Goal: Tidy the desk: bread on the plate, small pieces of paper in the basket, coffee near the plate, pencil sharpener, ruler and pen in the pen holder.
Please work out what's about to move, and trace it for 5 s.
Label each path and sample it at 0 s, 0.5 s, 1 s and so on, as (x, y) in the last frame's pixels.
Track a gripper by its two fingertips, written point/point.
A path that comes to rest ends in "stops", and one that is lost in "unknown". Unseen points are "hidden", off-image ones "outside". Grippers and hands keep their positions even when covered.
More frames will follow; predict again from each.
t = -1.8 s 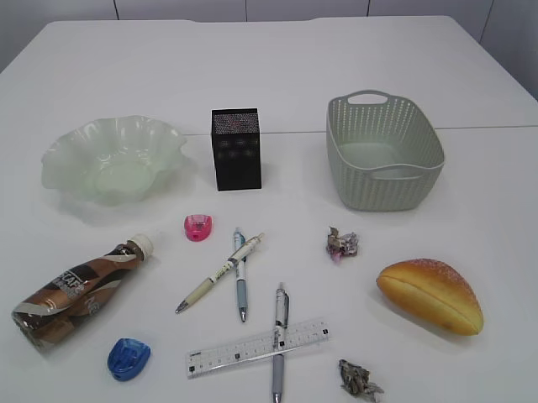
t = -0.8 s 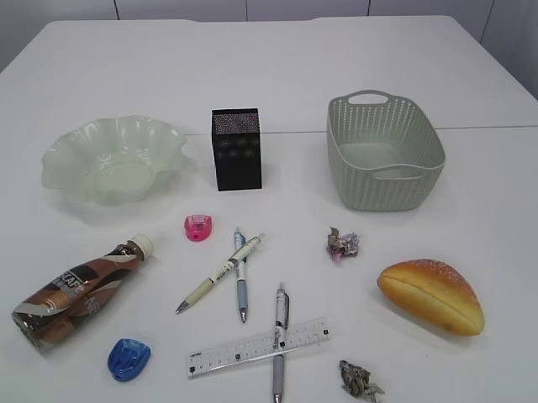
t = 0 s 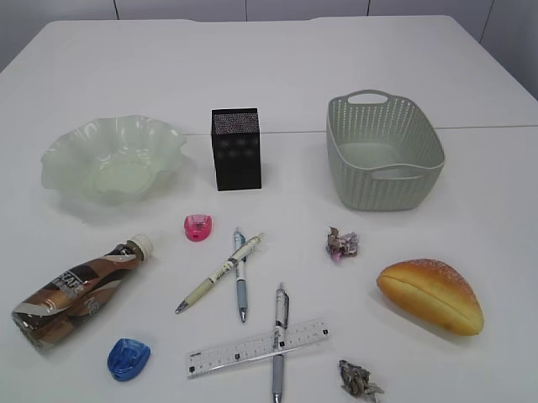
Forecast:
sugared bread roll: (430, 296) (430, 296) (430, 296) (430, 296) (430, 298) (430, 301) (429, 300) (427, 282) (409, 233) (354, 165) (289, 155)
robot's right gripper: outside outside (496, 323)/(532, 304) (460, 318)/(498, 300) (443, 310)/(479, 294) (440, 319)/(473, 301) (442, 318)/(461, 308) (442, 307)/(458, 300) (425, 258)/(441, 252) (381, 185)/(395, 185) (296, 191)/(313, 187)

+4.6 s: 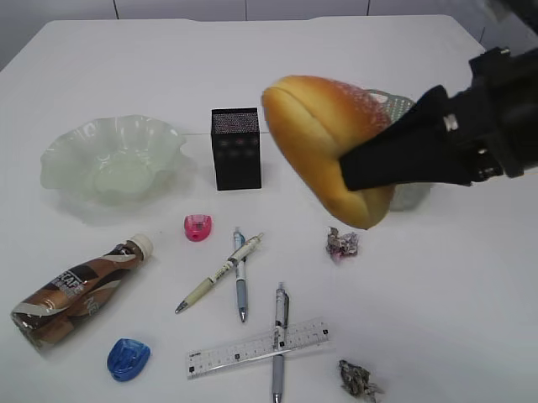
sugared bread roll: (330, 149) (274, 158) (267, 151) (265, 147) (265, 146) (265, 146) (265, 146) (264, 145) (263, 142) (264, 138) (262, 151)
robot's left gripper: outside outside/(20, 236) (47, 123)/(52, 105) (119, 107)/(125, 71) (177, 141)/(189, 112) (189, 84)/(196, 55) (217, 123)/(227, 100) (227, 133)/(234, 118) (228, 132)/(234, 121) (231, 90)/(238, 68) (232, 80)/(238, 57)
robot's right gripper: (352, 177)/(367, 176) (293, 190)/(311, 186) (289, 184)/(306, 181) (286, 179)/(303, 178) (285, 178)/(303, 177) (285, 178)/(302, 177) (285, 178)/(302, 177) (285, 178)/(302, 177) (283, 177)/(301, 177) (281, 176)/(298, 176) (281, 181)/(299, 180)

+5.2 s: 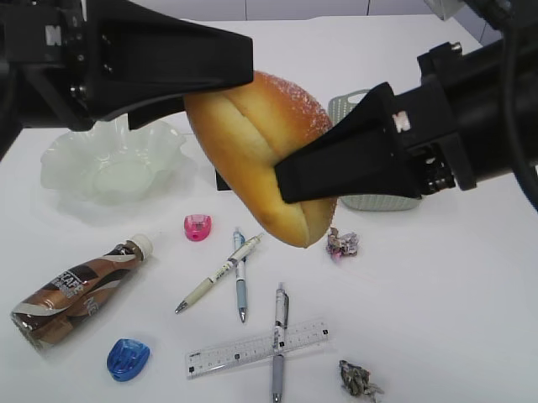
sugared bread roll: (261, 155) (262, 165) (260, 169) (254, 174) (234, 173) (174, 159) (94, 141) (89, 138) (99, 137) (107, 137) (114, 136)
robot's left gripper: (232, 85)/(238, 63) (233, 105)/(238, 92) (234, 105)/(236, 101) (232, 103)/(235, 100) (219, 119)/(223, 119) (165, 112)/(170, 113) (78, 109)/(84, 110) (68, 112)/(75, 112) (87, 98)/(93, 98) (101, 114)/(111, 115) (88, 106)/(122, 108)
robot's right gripper: (282, 184)/(300, 183) (285, 195)/(302, 192) (286, 196)/(302, 194) (277, 195)/(309, 190) (285, 204)/(318, 196) (392, 264)/(433, 246) (426, 281)/(470, 262) (430, 286)/(474, 266) (430, 287)/(474, 267) (435, 286)/(478, 265) (431, 279)/(474, 258)

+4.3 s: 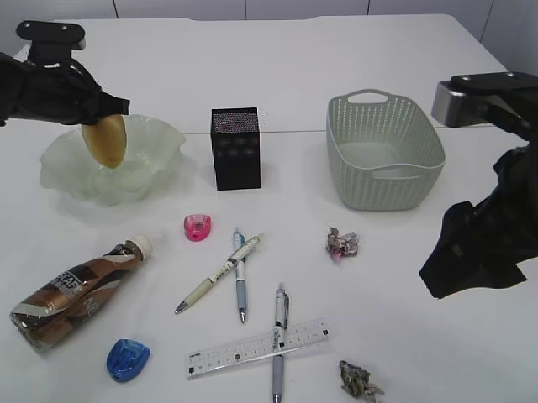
sugared bread roll: (104, 137) (111, 137) (118, 136) stops
robot's left gripper: (100, 107)/(106, 107) (93, 114)/(120, 115) (86, 99)/(123, 100) (93, 83)/(129, 83) (79, 102)/(115, 102) (97, 167)/(129, 168) (56, 189)/(91, 190) (21, 221)/(59, 223) outside/(33, 222) outside/(16, 250) outside
robot's right gripper: (434, 286)/(477, 265) (431, 279)/(474, 258) (430, 278)/(474, 258) (431, 278)/(474, 257) (431, 278)/(474, 257) (431, 278)/(474, 257) (434, 283)/(477, 262) (460, 271)/(503, 252) (488, 269)/(532, 260) (414, 313)/(451, 298) (366, 370)/(401, 352)

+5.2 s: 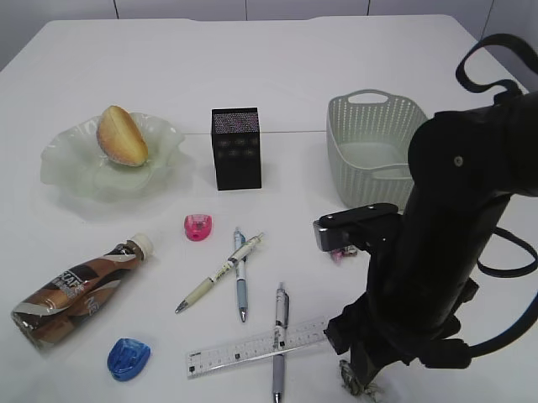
grey crumpled paper: (360, 380) (360, 383) (361, 385) (361, 388) (362, 344) (366, 230) (371, 117) (357, 129) (365, 167) hidden hidden
robot's right gripper: (363, 378)/(398, 361) (341, 393)/(376, 376) (340, 399)/(371, 384) (348, 401)/(365, 394) (350, 380)/(364, 373) (384, 208)/(398, 205) (369, 109)/(381, 108) (348, 120)/(368, 117) (357, 152)/(389, 149) (344, 172)/(380, 170) (318, 228)/(353, 223)

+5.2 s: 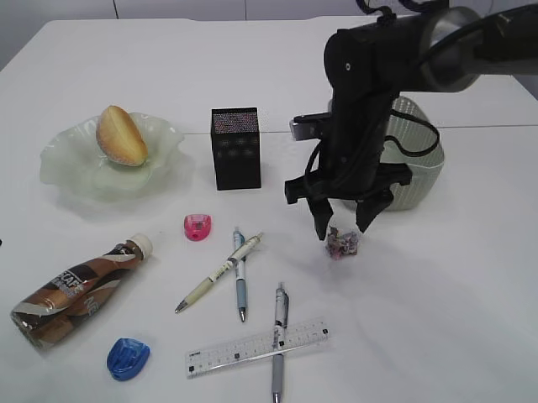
pinkish crumpled paper: (342, 244) (342, 243) (341, 241) (334, 240) (327, 171) (356, 150) (382, 141) (378, 175) stops
robot's left gripper: outside outside outside outside outside outside outside outside outside outside/(7, 216) (44, 233)/(80, 256)
robot's right gripper: (323, 233)/(357, 226) (324, 245)/(357, 237) (325, 254)/(357, 246) (334, 251)/(346, 248) (329, 193)/(335, 192) (378, 100)/(384, 99) (373, 109)/(412, 106) (384, 134)/(422, 132) (434, 178)/(478, 174) (491, 261)/outside (491, 271)/(536, 264)

